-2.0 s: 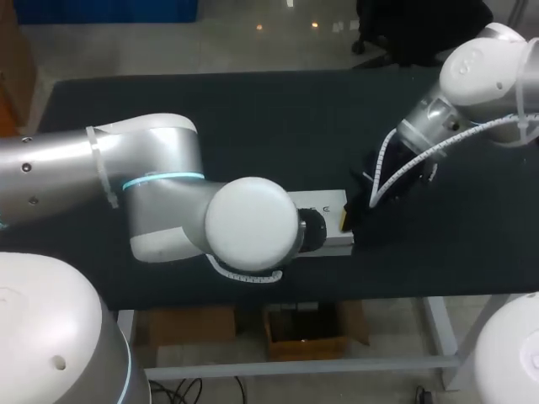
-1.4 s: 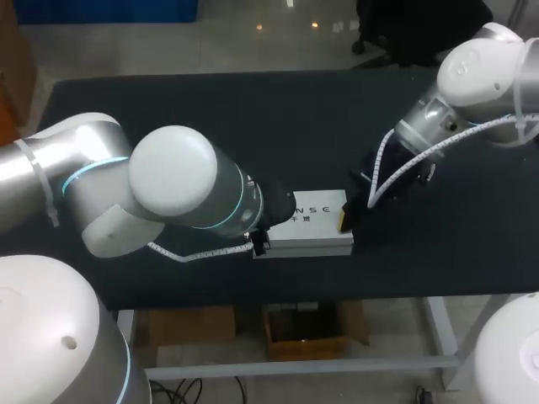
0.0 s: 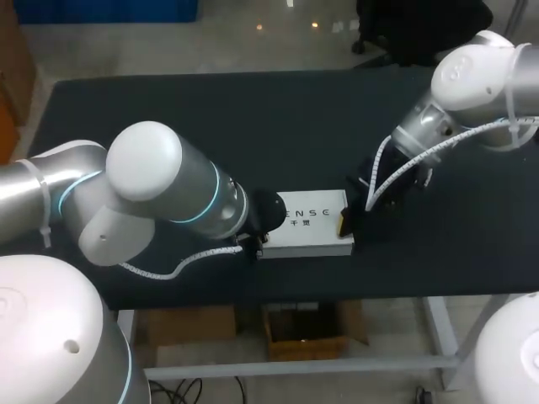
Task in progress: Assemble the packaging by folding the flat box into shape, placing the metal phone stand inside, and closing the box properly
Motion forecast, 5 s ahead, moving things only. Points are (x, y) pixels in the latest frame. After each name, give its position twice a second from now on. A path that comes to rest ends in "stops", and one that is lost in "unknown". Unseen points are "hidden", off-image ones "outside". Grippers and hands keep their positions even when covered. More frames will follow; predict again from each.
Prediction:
robot's left gripper: (263, 234) (265, 231) (266, 233) (269, 231) (284, 233) (301, 251) (316, 260) (327, 267) (329, 274) (314, 267) (306, 253)
robot's right gripper: (346, 232) (346, 228) (347, 233) (348, 228) (377, 201) (415, 182) (423, 180) (433, 178) (434, 163) (430, 153) (430, 150)

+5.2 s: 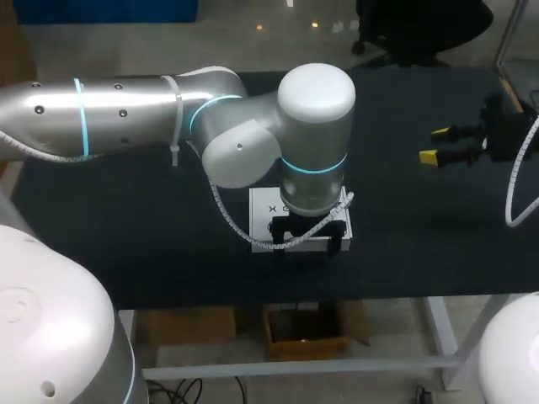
white cardboard box: (300, 220) (298, 209) (296, 195) (293, 180) (287, 162) (282, 146) (278, 131) (274, 116) (272, 111) stops
robot's left gripper: (305, 248) (303, 237) (300, 222) (298, 206) (292, 183) (284, 167) (281, 151) (277, 134) (277, 132) (265, 143) (243, 164)
robot's right gripper: (432, 146) (443, 138) (443, 131) stops

